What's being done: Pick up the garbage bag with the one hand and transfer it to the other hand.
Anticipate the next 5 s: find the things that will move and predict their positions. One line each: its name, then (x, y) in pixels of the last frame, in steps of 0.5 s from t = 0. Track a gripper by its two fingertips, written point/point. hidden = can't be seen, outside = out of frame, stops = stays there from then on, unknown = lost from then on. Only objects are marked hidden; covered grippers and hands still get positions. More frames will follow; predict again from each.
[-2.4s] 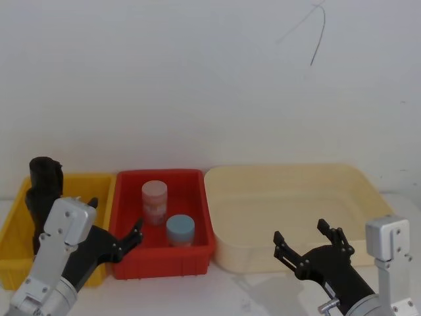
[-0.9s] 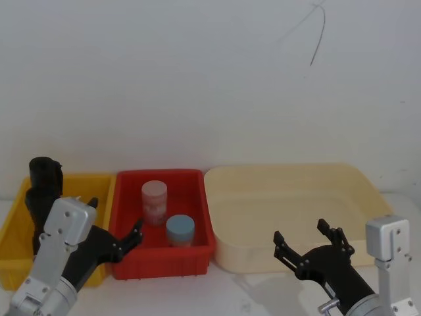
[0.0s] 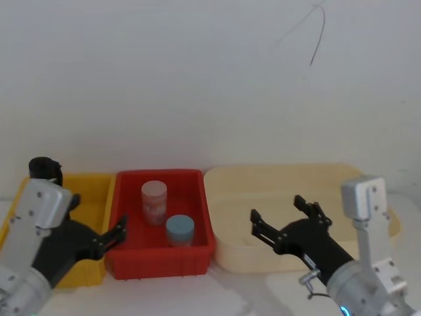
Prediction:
robot's left gripper: (87, 194)/(132, 217) (34, 218)/(83, 240) (8, 237)/(58, 258) (12, 225)/(60, 246) (10, 213)/(56, 233) (4, 202)/(50, 217) (14, 189)/(57, 201) (37, 190)/(75, 203) stops
robot's right gripper: (256, 210)/(298, 196) (223, 196)/(265, 181) (200, 195)/(240, 177) (186, 193)/(225, 174) (187, 195)/(225, 175) (194, 195)/(233, 176) (196, 202)/(235, 183) (191, 206)/(229, 187) (189, 206)/(227, 187) (180, 214)/(217, 192) (164, 219)/(200, 198)

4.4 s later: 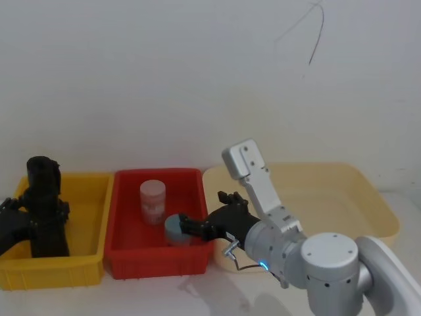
robot's left gripper: (38, 192)/(74, 204) (38, 192)/(74, 204) (38, 192)/(74, 205) (37, 192)/(74, 204) (37, 192)/(74, 204) (37, 192)/(74, 204) (37, 192)/(74, 204) (40, 193)/(72, 203) (46, 195)/(66, 201) stops
robot's right gripper: (183, 212)/(220, 191) (167, 220)/(202, 198) (160, 217)/(195, 197) (158, 221)/(192, 200) (159, 227)/(193, 206) (160, 231)/(194, 211) (166, 229)/(188, 215) stops

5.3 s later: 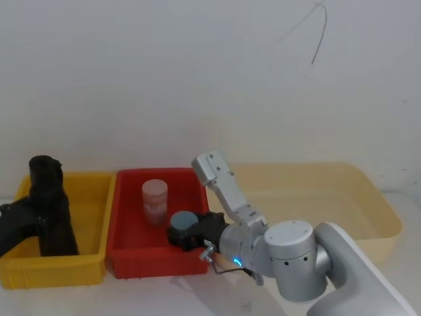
black garbage bag roll: (53, 223) (58, 201) (65, 175) (89, 155) (135, 133) (176, 113) (190, 114) (198, 119) (200, 121) stops
small jar with blue lid: (184, 232) (185, 214) (204, 171) (243, 149) (273, 151) (281, 149) (294, 164) (303, 186) (300, 208) stops
robot's left gripper: (54, 192)/(70, 197) (61, 169)/(78, 175) (68, 143)/(85, 151) (94, 124)/(110, 132) (141, 103)/(155, 112) (182, 79)/(194, 89) (200, 83)/(211, 92) (204, 88)/(215, 97) stops
robot's right gripper: (168, 226)/(191, 212) (172, 204)/(195, 193) (194, 153)/(219, 147) (234, 133)/(261, 128) (266, 136)/(293, 132) (272, 132)/(299, 127) (280, 151)/(307, 145) (293, 166)/(319, 160) (292, 172)/(328, 163) (289, 173)/(328, 162) (275, 172)/(313, 159)

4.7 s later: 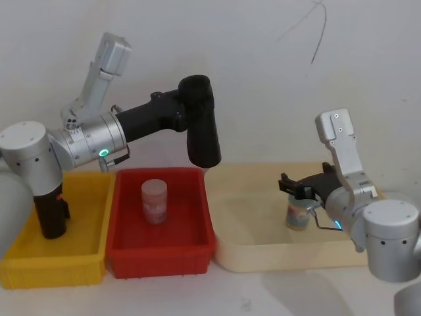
robot's right gripper: (283, 172)/(322, 161) (268, 172)/(305, 157) (244, 174)/(279, 154) (212, 172)/(247, 148) (204, 161)/(242, 139) (202, 153)/(242, 135) (195, 147)/(235, 130) (189, 143)/(228, 126) (181, 144)/(220, 126) (176, 142)/(214, 125) (175, 138)/(211, 122)

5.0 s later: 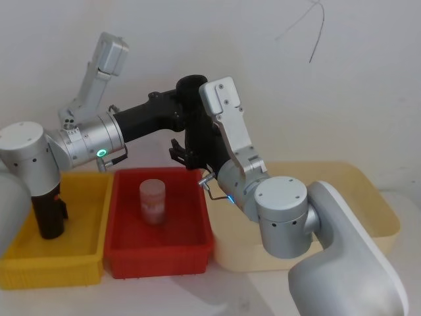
black garbage bag roll: (198, 122) (198, 122) (198, 122) (197, 122) (214, 116) (234, 108) (283, 118) (311, 159) (308, 200) (279, 212) (270, 213)
robot's left gripper: (206, 90)/(216, 99) (206, 90)/(216, 99) (206, 90)/(216, 99) (205, 90)/(217, 100) (200, 85)/(222, 105) stops
robot's right gripper: (174, 139)/(212, 122) (182, 134)/(203, 125) (182, 134)/(202, 125) (181, 134)/(202, 125) (182, 132)/(203, 124) (209, 117)/(230, 110) (267, 124)/(288, 119) (296, 132)/(324, 127) (298, 136)/(341, 128) (301, 137)/(344, 129) (302, 137)/(345, 129)

